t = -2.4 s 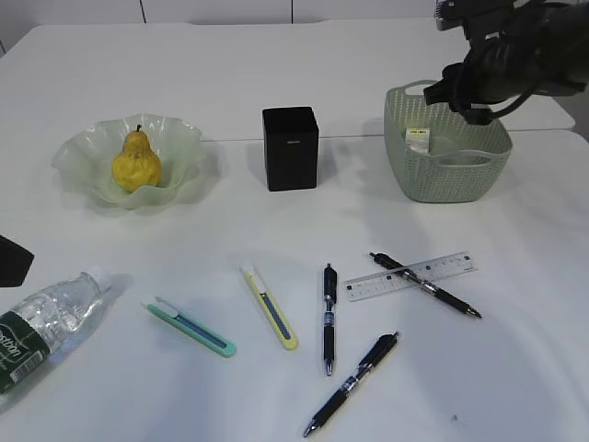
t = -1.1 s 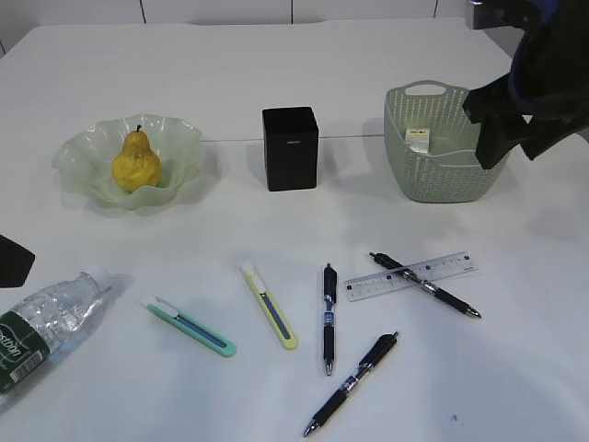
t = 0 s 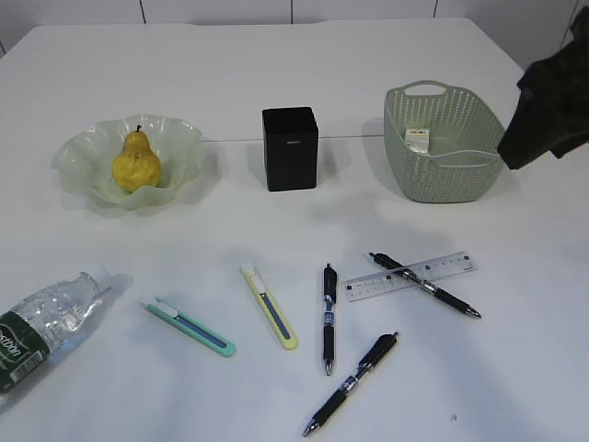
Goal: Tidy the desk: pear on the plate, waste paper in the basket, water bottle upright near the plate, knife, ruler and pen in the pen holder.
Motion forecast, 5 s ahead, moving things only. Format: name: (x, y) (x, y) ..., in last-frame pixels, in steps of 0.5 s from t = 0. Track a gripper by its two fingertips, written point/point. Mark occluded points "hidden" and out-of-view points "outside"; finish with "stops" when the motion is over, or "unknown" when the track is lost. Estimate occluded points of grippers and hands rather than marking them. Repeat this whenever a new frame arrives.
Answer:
robot's left gripper: outside outside/(2, 327) outside/(2, 337) outside/(17, 316) outside/(25, 321) (11, 293)/(43, 322) (14, 284)/(44, 308) (25, 298)/(53, 321) (32, 291)/(63, 316) (39, 295)/(70, 319) (40, 299)/(72, 321)
robot's right gripper: (507, 158)/(547, 148) (529, 172)/(569, 161) (523, 171)/(563, 161) (521, 171)/(560, 161) (514, 170)/(552, 160) (513, 170)/(551, 160) (512, 170)/(550, 160) (512, 170)/(550, 160) (511, 170)/(548, 160) stops

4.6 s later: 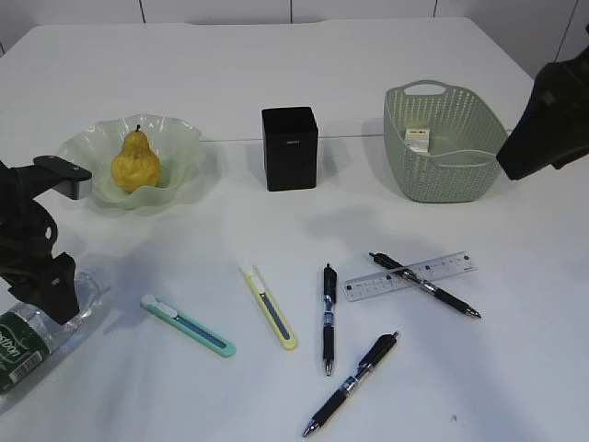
clear water bottle with green label: (38, 331) (38, 331) (38, 331) (38, 332) (38, 332) (41, 334) (56, 315) (47, 269) (43, 245) (42, 227) (38, 223)
robot's left gripper: (40, 294)/(70, 317) (39, 299)/(72, 321) (45, 305)/(78, 330) (42, 306)/(72, 329) (45, 309)/(68, 326) (50, 313)/(73, 328) (77, 292)/(103, 303) (64, 244)/(91, 255) (52, 194)/(82, 204) (55, 173)/(86, 181) (38, 179)/(72, 185)

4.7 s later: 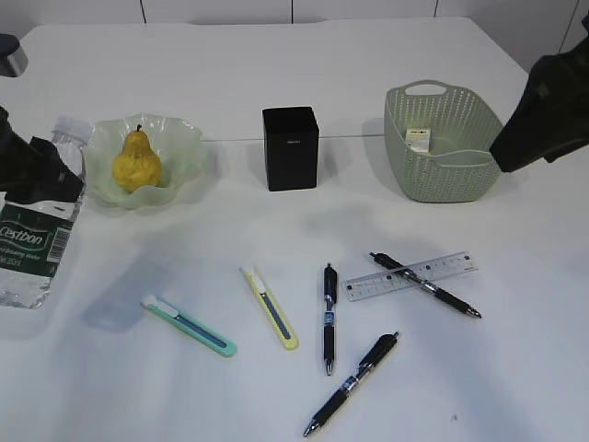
clear water bottle with green label: (41, 219) (35, 226) (31, 223) (28, 212) (32, 204) (61, 198) (85, 216) (91, 211) (91, 211) (91, 211) (88, 217)
robot's left gripper: (47, 182)/(79, 190) (34, 188)/(69, 193) (18, 187)/(54, 191) (15, 173)/(52, 175) (26, 175)/(61, 177) (54, 169)/(86, 172) (81, 188)/(110, 191) (86, 186)/(115, 188) (87, 186)/(116, 189) (86, 188)/(118, 191) (85, 192)/(121, 194)

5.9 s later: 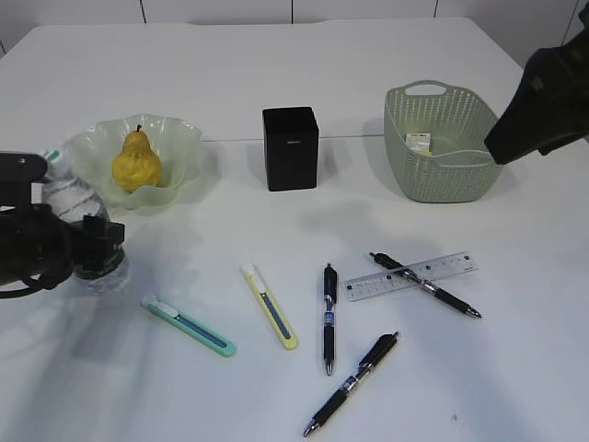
robot's left gripper: (80, 232)/(124, 234) (70, 228)/(120, 230) (43, 203)/(98, 204) (18, 149)/(78, 153) outside/(7, 165) outside outside outside outside outside outside/(1, 345)
robot's right gripper: (495, 153)/(533, 145) (495, 153)/(533, 145) (495, 153)/(533, 145) (495, 154)/(532, 146) (495, 154)/(532, 146) (499, 163)/(535, 153) (501, 168)/(536, 156) (467, 199)/(497, 179) (415, 217)/(448, 200) (365, 204)/(398, 186) (343, 225)/(378, 206)

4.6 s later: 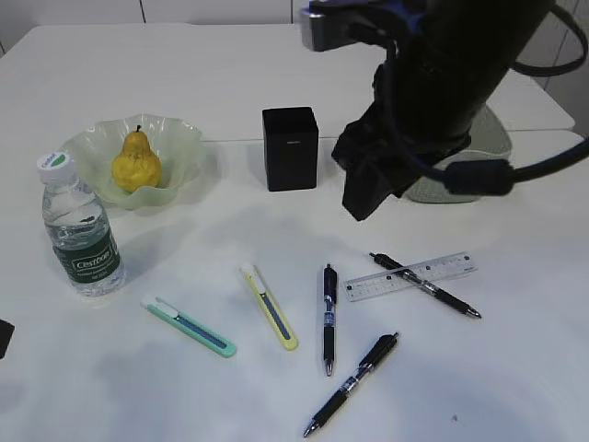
robot's right gripper: (359, 208)/(393, 189) (343, 225)/(378, 206) (287, 260)/(321, 230) (241, 258)/(276, 231) (240, 265)/(275, 240) (234, 238)/(269, 221) (239, 261)/(271, 243) (241, 276)/(273, 258) (237, 279)/(268, 262) (239, 274)/(270, 258) (233, 285)/(264, 269)

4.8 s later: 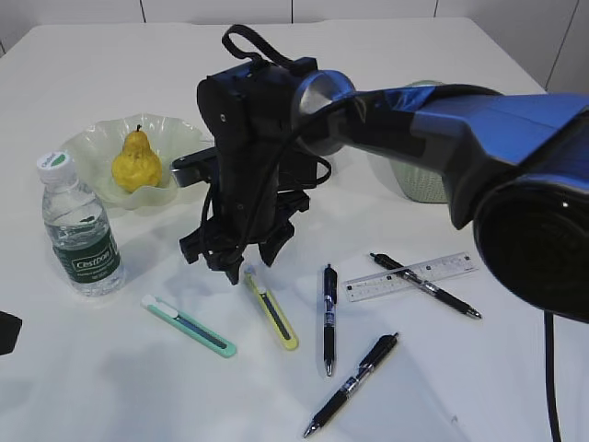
robot's right gripper: (232, 278)/(264, 262) (233, 286)/(265, 271) (234, 288)/(265, 273) (234, 288)/(265, 273) (236, 290)/(267, 275) (243, 286)/(262, 277) (243, 287)/(261, 278) (247, 283)/(265, 275) (246, 284)/(264, 276) (246, 286)/(258, 280) (246, 286)/(258, 280)

